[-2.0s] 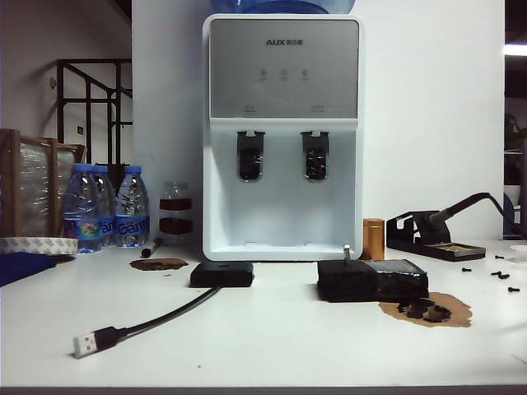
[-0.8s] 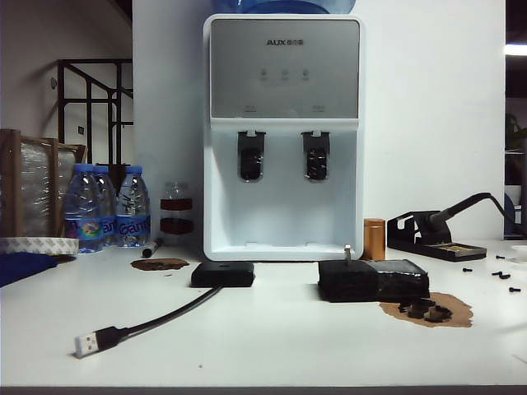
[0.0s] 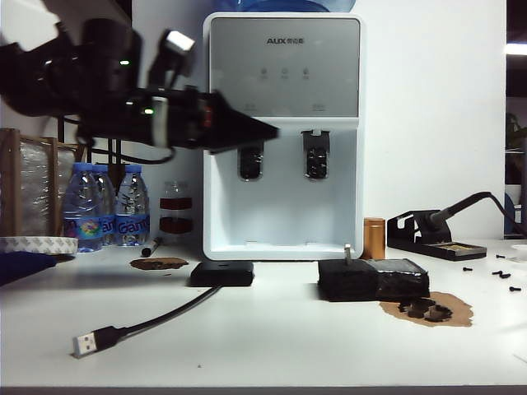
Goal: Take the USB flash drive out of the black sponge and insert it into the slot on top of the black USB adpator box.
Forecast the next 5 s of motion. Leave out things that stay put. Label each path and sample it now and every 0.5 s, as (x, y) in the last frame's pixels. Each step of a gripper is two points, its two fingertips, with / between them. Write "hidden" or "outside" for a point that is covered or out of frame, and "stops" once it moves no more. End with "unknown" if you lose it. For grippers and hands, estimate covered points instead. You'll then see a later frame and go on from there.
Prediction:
silver USB flash drive: (348, 254) (348, 254) (348, 254) (348, 254) hidden (363, 253) hidden hidden hidden hidden hidden
black sponge block: (373, 281) (373, 281) (373, 281) (373, 281) (379, 280) (389, 278) (389, 278) (393, 278) (399, 280) stops
robot's left gripper: (281, 130)/(281, 130) (334, 183)/(334, 183) (335, 213)/(335, 213) (333, 239)/(333, 239) (332, 255)/(332, 255) (337, 227)/(337, 227) (357, 234)/(357, 234) (350, 253)/(350, 253) (361, 259)/(361, 259) stops
robot's right gripper: outside outside (314, 136)/(333, 139) (317, 201)/(337, 203) (334, 240)/(354, 242) (327, 208)/(350, 207) (359, 239)/(378, 240) (351, 251)/(372, 252) (349, 248)/(370, 249) (350, 258)/(368, 258) (357, 251)/(363, 251)

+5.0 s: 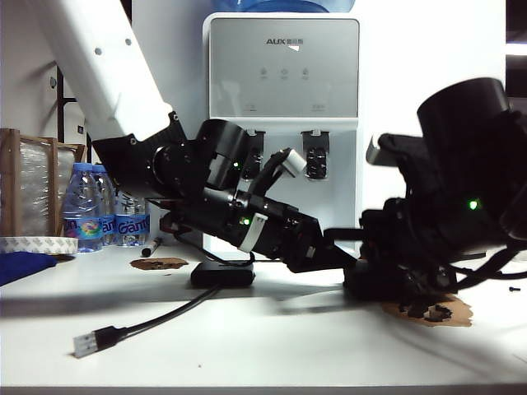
silver USB flash drive: hidden hidden hidden hidden (231, 99) (225, 205) (228, 239) (222, 241) (228, 253) (227, 253) (222, 253)
black sponge block: (400, 280) (398, 279) (388, 275) stops
robot's left gripper: (361, 261)/(361, 261) (352, 255)/(352, 255) (255, 144)/(255, 144) (63, 54)/(63, 54) (106, 76)/(106, 76) (113, 77)/(113, 77) (74, 87)/(74, 87) (61, 85)/(61, 85) stops
robot's right gripper: (357, 250)/(362, 250) (353, 103)/(358, 103) outside outside (207, 75)/(207, 78) (206, 195)/(207, 195) (210, 226)/(211, 226) (203, 240)/(204, 240) (212, 246)/(213, 246) (208, 249)/(208, 249) (206, 250)/(206, 250)

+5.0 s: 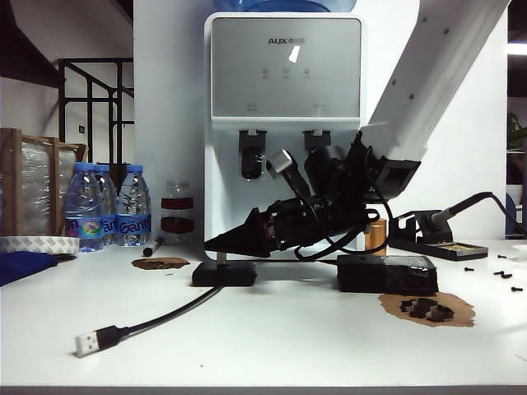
robot's left gripper: (63, 83)/(63, 83) (63, 84)/(63, 84) (63, 85)/(63, 85) (65, 82)/(65, 82) (69, 74)/(69, 74) (81, 74)/(81, 74) (86, 69)/(86, 69) (88, 62)/(88, 62) stops
robot's right gripper: (205, 250)/(206, 249) (210, 249)/(211, 249) (207, 252)/(207, 252) (207, 254)/(207, 254) (206, 257)/(206, 257) (202, 248)/(203, 249) (206, 251)/(206, 252) (207, 239)/(207, 239) (209, 237)/(208, 237) (209, 246)/(209, 246) (206, 241)/(205, 240)

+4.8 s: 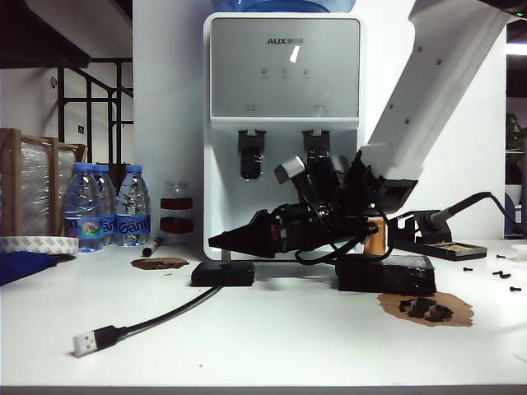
black sponge block: (385, 275) (385, 275) (390, 275) (395, 274) (399, 275) (400, 275) (402, 276) (399, 276) (401, 277) stops
robot's left gripper: (89, 63)/(89, 63) (89, 63)/(89, 63) (94, 62)/(94, 62) (96, 76)/(96, 76) (93, 88)/(93, 88) (91, 94)/(91, 94) (89, 97)/(89, 97) (83, 103)/(83, 103) stops
robot's right gripper: (208, 242)/(208, 242) (204, 248)/(204, 248) (202, 253)/(202, 252) (216, 245)/(216, 245) (217, 243)/(217, 243) (206, 246)/(206, 246) (209, 251)/(209, 250) (202, 244)/(203, 244) (203, 243)/(204, 243) (208, 251)/(209, 250) (209, 255)/(210, 254)

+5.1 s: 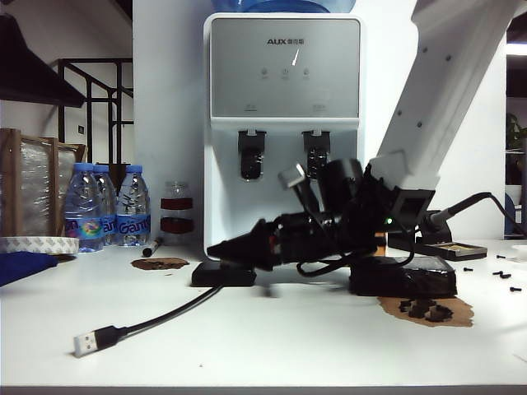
robot's left gripper: (84, 103)/(84, 103) (84, 102)/(84, 102) (85, 102)/(85, 102) (85, 101)/(85, 101) (85, 101)/(85, 101) (85, 101)/(85, 101) (82, 72)/(82, 72) outside outside outside outside
robot's right gripper: (210, 257)/(211, 256) (210, 261)/(211, 260) (210, 261)/(210, 261) (211, 266)/(211, 265) (213, 270)/(215, 264) (214, 265)/(221, 257) (223, 202)/(229, 203) (263, 105)/(268, 107) (380, 25)/(382, 25) outside outside

